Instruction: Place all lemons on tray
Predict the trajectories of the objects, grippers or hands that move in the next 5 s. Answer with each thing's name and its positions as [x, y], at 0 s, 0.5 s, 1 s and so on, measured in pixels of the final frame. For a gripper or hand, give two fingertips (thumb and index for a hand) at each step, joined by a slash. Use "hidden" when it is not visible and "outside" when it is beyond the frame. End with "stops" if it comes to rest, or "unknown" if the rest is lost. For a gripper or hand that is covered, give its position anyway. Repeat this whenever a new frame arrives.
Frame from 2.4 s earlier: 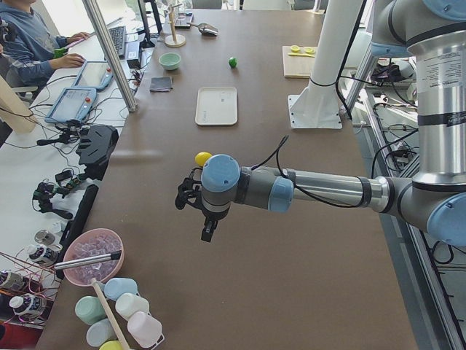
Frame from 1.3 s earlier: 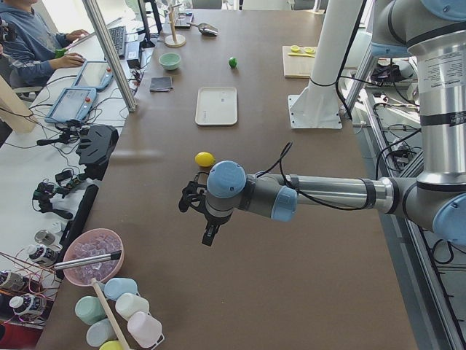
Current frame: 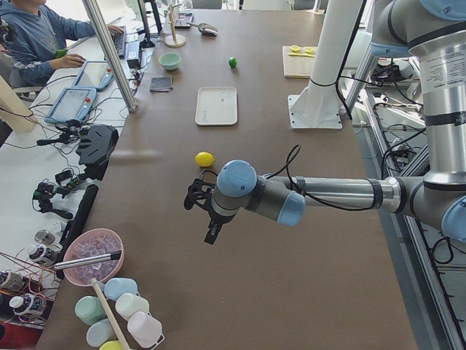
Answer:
left gripper: [208, 244]/[211, 238] [209, 241]/[212, 235] [210, 239]/[213, 233] [212, 236]/[215, 231] [208, 218]/[210, 212] [203, 198]/[205, 193] [201, 183]/[203, 178] [204, 175]/[206, 169] [206, 168]/[209, 161] [209, 167]/[211, 160] [212, 166]/[213, 159]
right gripper: outside outside outside [238, 14]/[240, 12] [234, 23]/[238, 20] [230, 33]/[236, 30] [228, 43]/[235, 40] [228, 52]/[236, 50] [228, 62]/[237, 61] stops
hand on the left: [76, 58]/[86, 60] [76, 58]/[86, 60] [76, 58]/[86, 60] [76, 58]/[86, 60] [76, 58]/[86, 60] [76, 58]/[86, 60] [76, 58]/[86, 60] [76, 58]/[86, 59] [76, 58]/[85, 59] [64, 44]/[72, 47] [52, 29]/[57, 33]
hand on the right: [116, 31]/[124, 31] [116, 31]/[124, 32] [116, 31]/[124, 32] [116, 31]/[123, 31] [116, 31]/[123, 32] [116, 31]/[124, 32] [106, 30]/[113, 32] [81, 28]/[86, 30] [56, 25]/[59, 29] [52, 25]/[56, 30] [52, 26]/[56, 31]

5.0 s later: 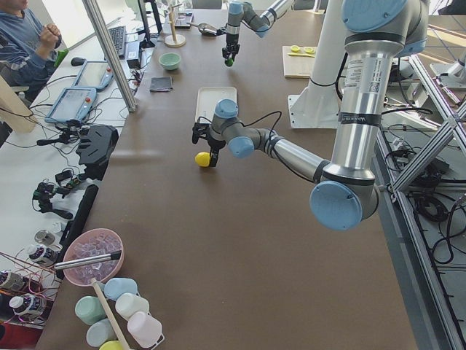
yellow lemon: [205, 159] [205, 159] [205, 159] [203, 155] [199, 147] [203, 127] [208, 108] [212, 113] [213, 113] stops
green lime: [229, 61] [228, 70] [227, 79] [228, 85] [229, 88] hidden hidden hidden hidden hidden [228, 92]
left gripper: [212, 166]/[213, 159] [211, 166]/[212, 159] [210, 166]/[211, 159] [207, 162]/[209, 155] [204, 153]/[206, 147] [208, 133]/[210, 127] [213, 114]/[215, 108] [213, 115]/[215, 109] [209, 151]/[207, 146] [204, 187]/[200, 183] [199, 222]/[193, 219]
right gripper: [225, 61]/[233, 61] [225, 69]/[232, 70] [224, 77]/[231, 79] [225, 83]/[231, 85] [227, 86]/[231, 88] [225, 84]/[228, 87] [222, 80]/[225, 83] [216, 64]/[220, 67] [219, 49]/[223, 50] [223, 33]/[226, 33] [227, 18]/[228, 16]
hand on the left: [51, 28]/[56, 32] [39, 19]/[43, 20] [27, 10]/[31, 8] [20, 6]/[24, 2] [20, 6]/[25, 2] [20, 6]/[24, 2] [22, 8]/[26, 5] [47, 26]/[50, 28] [49, 29]/[53, 32] [51, 33]/[56, 36] [54, 36]/[59, 39]

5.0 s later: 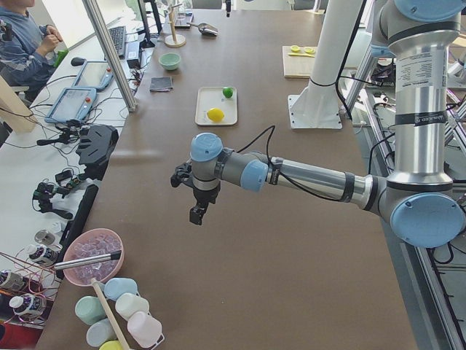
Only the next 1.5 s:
left gripper: [199, 225]/[192, 222] [202, 234]/[197, 231] [206, 243]/[201, 241] [209, 251]/[205, 249]
hand on the left: [54, 36]/[59, 39] [61, 43]/[68, 45] [68, 49]/[76, 51] [74, 55]/[83, 55]
hand on the right: [50, 29]/[55, 34] [49, 20]/[53, 22] [49, 10]/[50, 10] [48, 3]/[48, 0]

